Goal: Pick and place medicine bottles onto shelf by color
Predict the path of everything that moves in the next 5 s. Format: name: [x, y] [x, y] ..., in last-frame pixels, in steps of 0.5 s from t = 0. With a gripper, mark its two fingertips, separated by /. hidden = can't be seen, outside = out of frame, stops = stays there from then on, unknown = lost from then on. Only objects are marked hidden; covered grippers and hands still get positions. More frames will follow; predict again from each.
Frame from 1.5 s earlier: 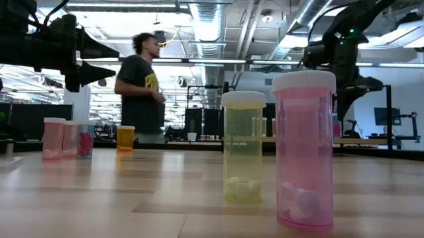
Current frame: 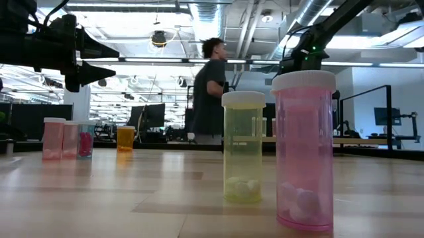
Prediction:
robot's right gripper: [298, 124]/[306, 124] [296, 121]/[310, 121] [300, 105]/[317, 105] [325, 79]/[351, 74] [376, 62]/[423, 53] outside outside outside outside outside outside

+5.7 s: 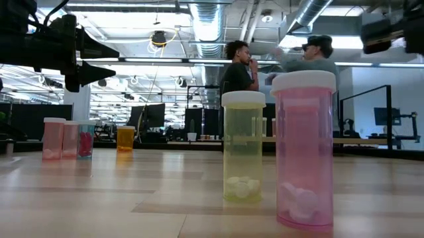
yellow medicine bottle: hidden [396, 84] [354, 102] hidden hidden hidden hidden hidden hidden hidden hidden
robot's right gripper: outside [383, 88]/[405, 84] [343, 100]/[350, 99] [324, 117]/[328, 117] [322, 121]/[328, 121] [320, 120]/[326, 121] [317, 119]/[324, 121] [317, 120]/[323, 121] [316, 121]/[321, 122] [317, 123]/[321, 125] [314, 130]/[318, 131]

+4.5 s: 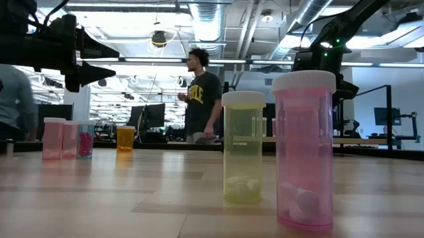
robot's right gripper: [317, 123]/[321, 125] [314, 130]/[318, 131] [311, 129]/[316, 130] [312, 127]/[317, 128] [312, 127]/[318, 129] [313, 127]/[319, 129] [315, 128]/[321, 129] [316, 131]/[322, 132] [312, 131]/[322, 133] [313, 118]/[326, 119] [312, 112]/[328, 113]

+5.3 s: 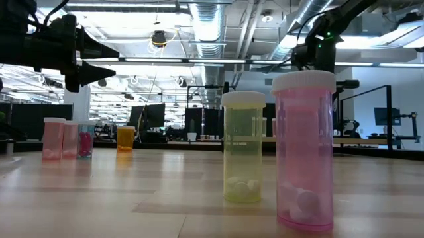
robot's right gripper: [312, 112]/[327, 113] [312, 112]/[324, 113] [311, 116]/[321, 116] [314, 124]/[324, 124] [316, 124]/[325, 123] [318, 124]/[326, 124] [321, 124]/[328, 124] [319, 124]/[326, 123] stops

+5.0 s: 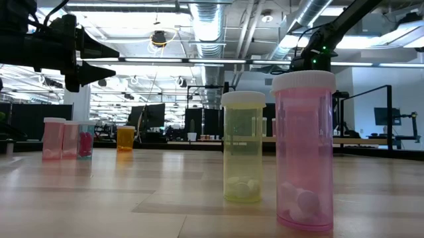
yellow medicine bottle: [243, 147] [243, 147] [243, 147] [243, 147] [243, 147] [243, 147] [242, 147] [235, 146] [228, 146] [219, 146] [209, 147]
robot's right gripper: [316, 124]/[326, 123] [317, 120]/[327, 118] [315, 109]/[325, 106] [310, 87]/[322, 85] [314, 67]/[322, 67] [319, 48]/[332, 48] [320, 51]/[369, 51] [259, 76]/[376, 76] [262, 92]/[383, 85] [264, 140]/[396, 142] [264, 145]/[351, 149]

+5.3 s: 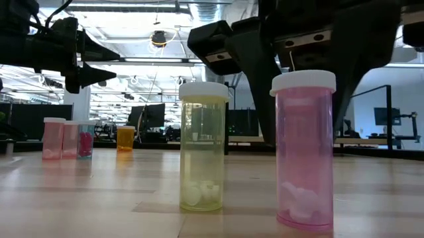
pink medicine bottle: [299, 149] [300, 127] [322, 77] [333, 61] [323, 85] [313, 110] [312, 123] [313, 127] stops
robot's right gripper: [267, 144]/[324, 147] [269, 142]/[307, 144] [316, 72]/[344, 69] [320, 65]/[338, 62] [312, 99]/[325, 98] [317, 120]/[328, 119] [315, 129]/[325, 129] [313, 129]/[322, 130] [311, 129]/[322, 130] [306, 122]/[326, 123] [308, 101]/[331, 99]

